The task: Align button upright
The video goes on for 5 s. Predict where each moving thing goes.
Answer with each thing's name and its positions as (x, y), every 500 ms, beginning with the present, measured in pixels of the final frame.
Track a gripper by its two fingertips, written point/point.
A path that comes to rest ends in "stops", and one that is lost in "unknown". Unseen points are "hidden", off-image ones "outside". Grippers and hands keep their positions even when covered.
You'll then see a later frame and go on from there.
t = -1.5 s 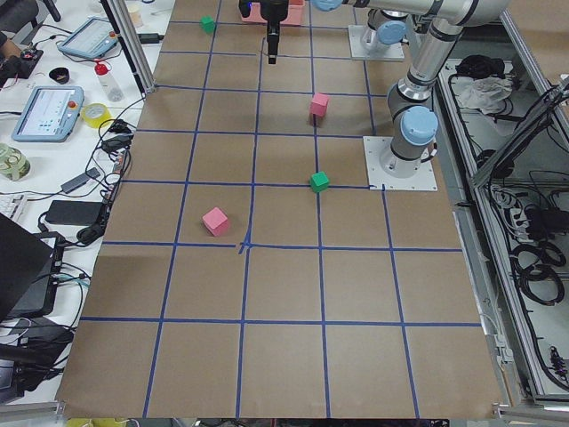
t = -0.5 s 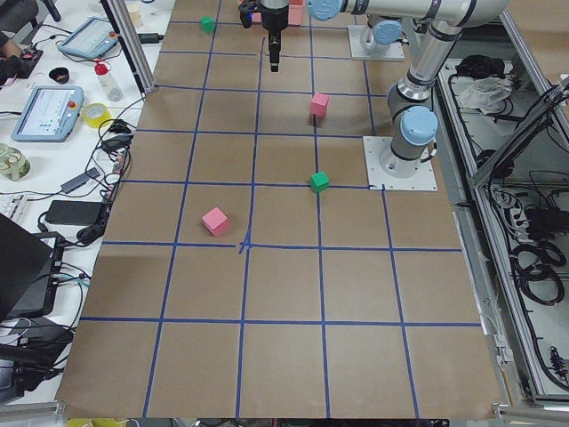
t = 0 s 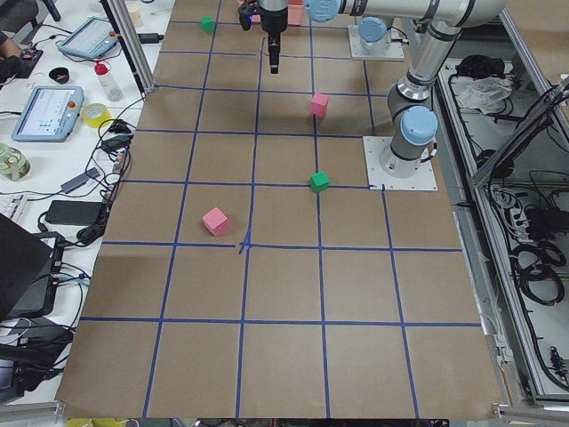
robot's left gripper: (275, 75)/(275, 57) (277, 78)/(277, 61) (279, 79)/(278, 62) (280, 83)/(280, 66) (281, 85)/(280, 68) (279, 89)/(279, 72) (279, 92)/(279, 75) (277, 91)/(276, 74) (276, 85)/(275, 68) (276, 86)/(276, 69) (276, 93)/(275, 76)
robot's right gripper: outside outside (273, 0)/outside (274, 3)/outside (274, 4)/outside (270, 5)/outside (271, 6)/outside (271, 9)/outside (270, 11)/(269, 2) stops

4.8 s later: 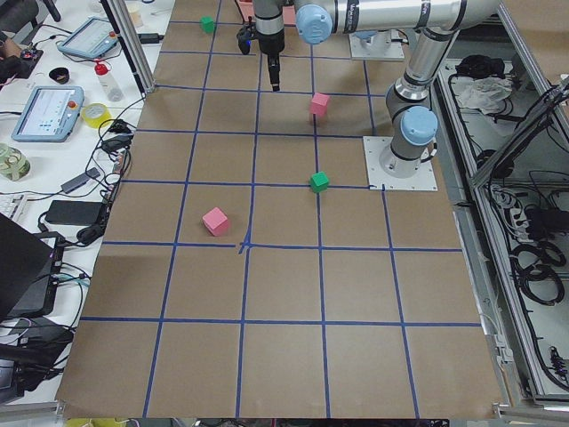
robot's left gripper: (277, 91)/(275, 74) (275, 92)/(274, 75) (280, 87)/(279, 69) (283, 78)/(281, 57) (283, 76)/(281, 55) (284, 80)/(282, 60) (283, 81)/(280, 60) (277, 81)/(275, 60) (279, 81)/(277, 61) (283, 89)/(283, 69) (286, 91)/(287, 71)
robot's right gripper: (271, 13)/(270, 5) (272, 14)/(271, 9) (270, 10)/(269, 7) outside outside (246, 18)/(246, 13) (245, 62)/(246, 57) (255, 86)/(255, 80) (261, 93)/(261, 88) (264, 96)/(264, 90) (266, 97)/(265, 91)

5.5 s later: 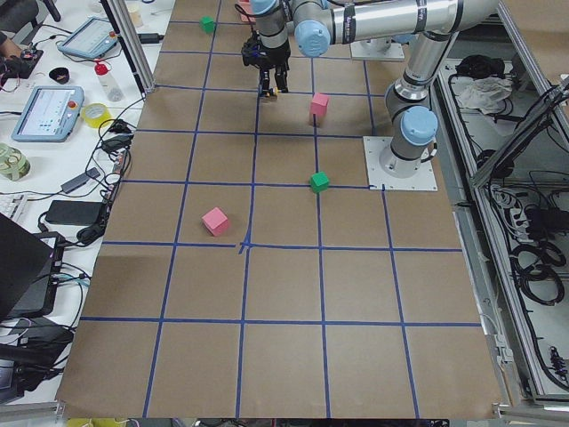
robot's left gripper: (286, 93)/(286, 73) (283, 100)/(284, 81) (272, 97)/(273, 80) (265, 91)/(266, 74) (263, 86)/(263, 70) (270, 93)/(269, 77) (271, 98)/(270, 83) (273, 100)/(271, 85) (273, 98)/(272, 89) (271, 95)/(271, 89) (269, 87)/(266, 81)
robot's right gripper: (265, 95)/(264, 86) (260, 62)/(257, 50) (269, 6)/outside outside stops

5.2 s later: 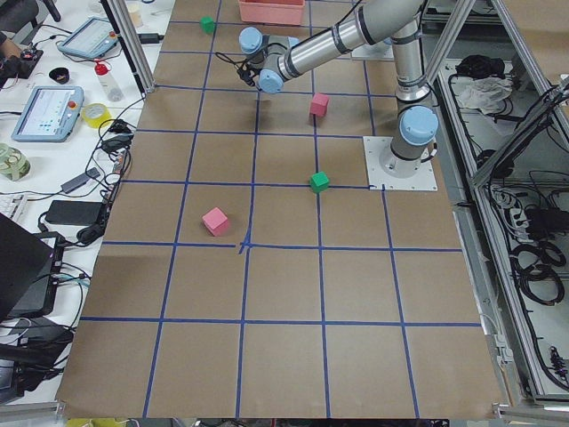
yellow-capped black push button: hidden hidden hidden (269, 69) (270, 73) (271, 77) (271, 80) (272, 82) hidden hidden hidden
robot's left gripper: (270, 83)/(266, 78) (271, 75)/(265, 72) (269, 67)/(262, 65) (275, 70)/(268, 68) (274, 71)/(267, 70) (274, 75)/(267, 74) (274, 77)/(268, 77) (279, 80)/(263, 78) (280, 87)/(260, 84) (266, 105)/(246, 100) (255, 112)/(238, 100)

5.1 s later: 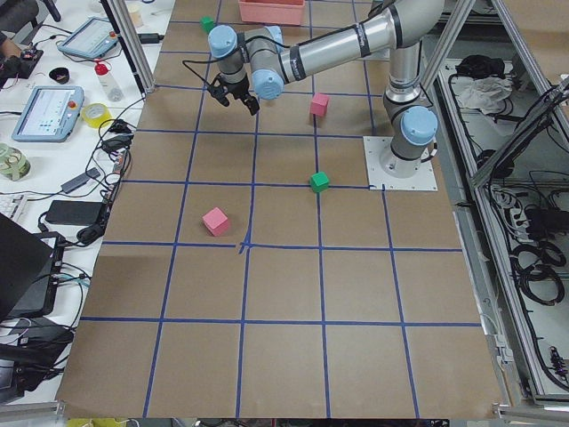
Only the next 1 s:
robot's left gripper: (254, 114)/(238, 100) (252, 96)/(247, 76) (262, 68)/(261, 49)

